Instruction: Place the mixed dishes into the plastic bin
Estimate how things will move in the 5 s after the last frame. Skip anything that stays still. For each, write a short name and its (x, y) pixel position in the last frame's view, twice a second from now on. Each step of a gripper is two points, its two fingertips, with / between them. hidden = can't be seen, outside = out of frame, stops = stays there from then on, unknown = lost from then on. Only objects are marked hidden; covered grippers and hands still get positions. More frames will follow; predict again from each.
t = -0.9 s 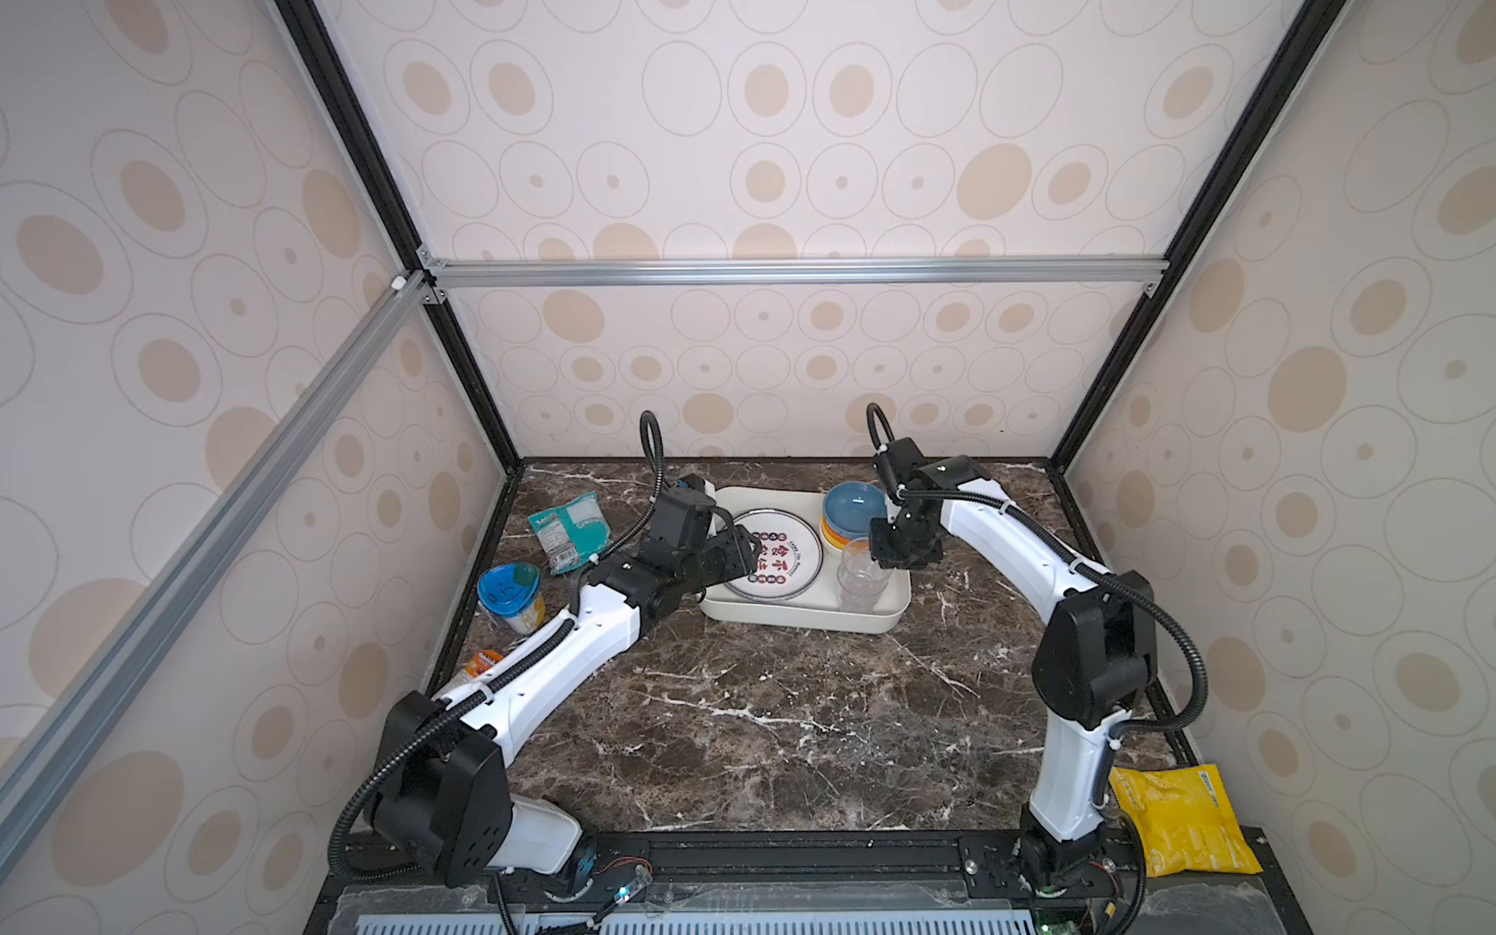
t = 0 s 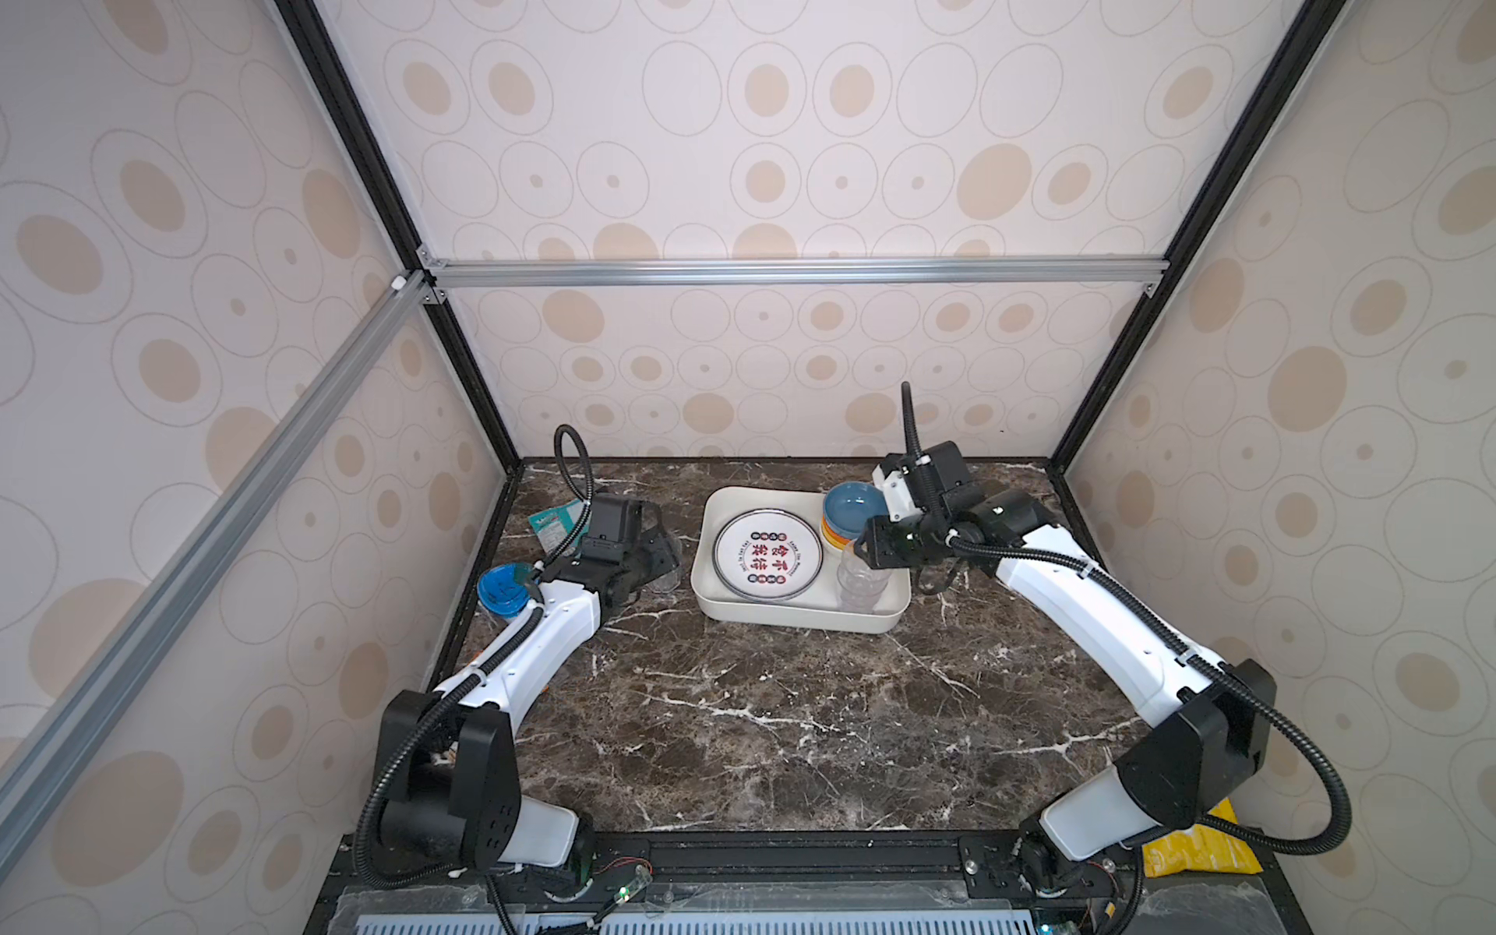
clear plastic cup: (659, 559) (659, 559) (659, 556) (660, 542) (692, 524) (750, 527) (775, 538) (781, 541) (782, 545) (775, 550) (817, 542)
robot's left gripper: (636, 562)/(672, 544) (618, 578)/(647, 560) (628, 559)/(641, 551) (630, 554)/(632, 552) (655, 531)/(658, 530) (723, 523)/(726, 522) (748, 532)/(750, 532) (755, 532)/(758, 532) (758, 532)/(761, 532) (757, 519)/(775, 515) (743, 512)/(773, 504)
robot's right gripper: (856, 549)/(875, 549) (835, 565)/(852, 563) (834, 568)/(850, 566) (834, 568)/(850, 566) (828, 555)/(849, 554) (808, 539)/(832, 537) (784, 519)/(806, 517) (783, 522)/(802, 520) (794, 526)/(806, 525) (802, 535)/(803, 535) (832, 531)/(833, 531)

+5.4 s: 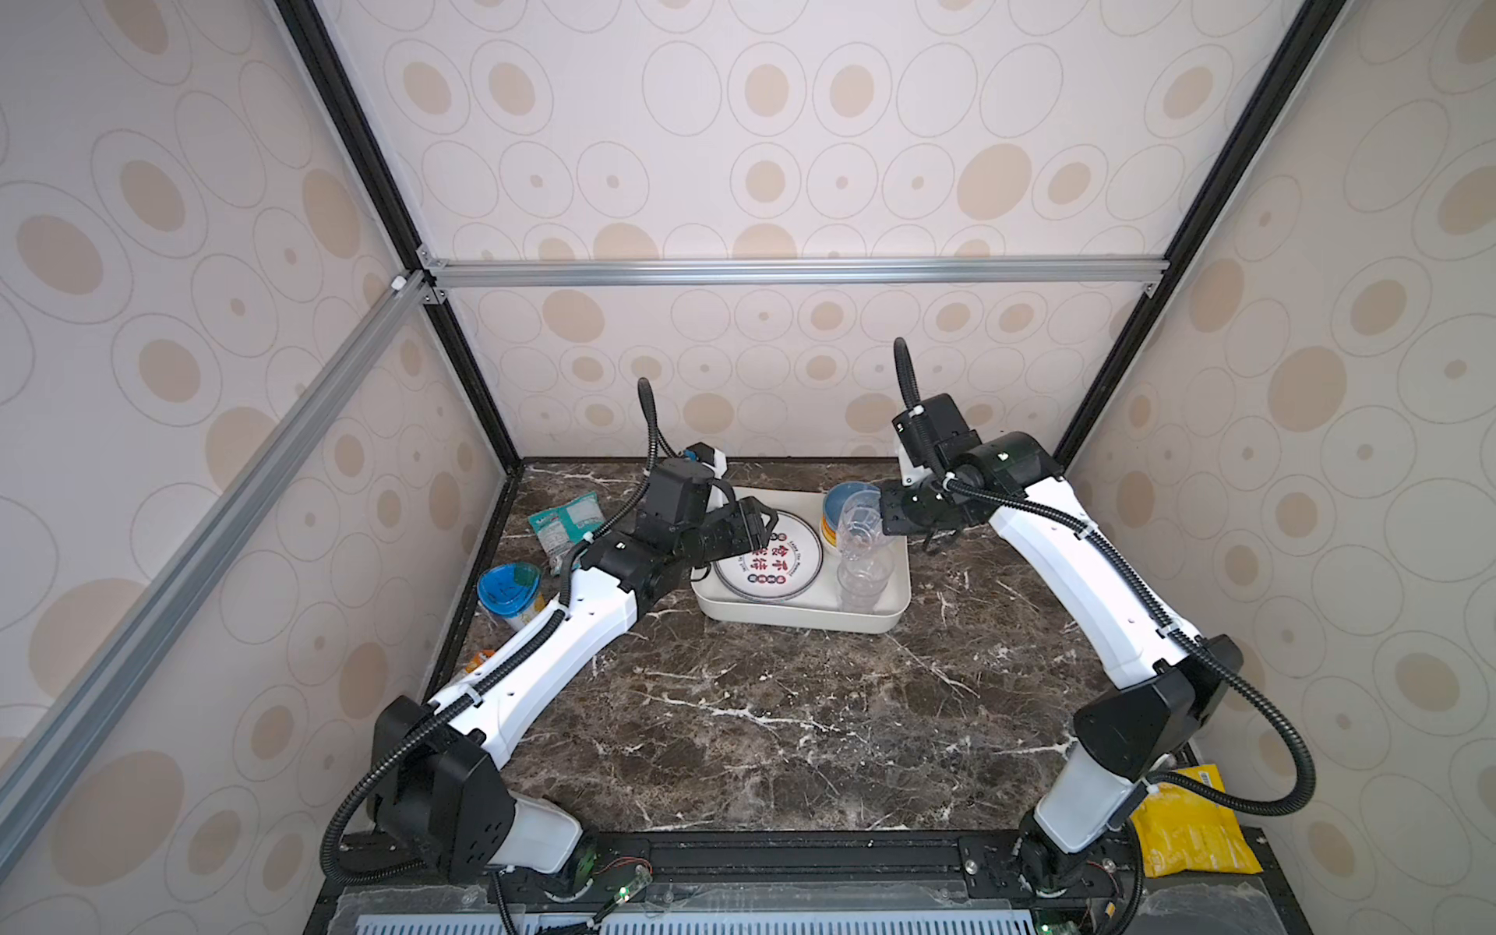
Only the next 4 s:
robot's left gripper: (745, 525)/(777, 517) (753, 530)/(784, 521) (755, 537)/(786, 528) (755, 541)/(786, 532) (753, 545)/(785, 535) (718, 535)/(768, 519) (611, 514)/(673, 501) (550, 570)/(611, 557) (537, 607)/(597, 590)
robot's right gripper: (895, 519)/(897, 519) (910, 532)/(911, 532) (905, 536)/(907, 536) (901, 543)/(903, 543) (896, 538)/(910, 539) (910, 518)/(965, 527) (950, 529)/(1012, 545) (987, 551)/(1051, 565) (989, 575)/(1052, 589)

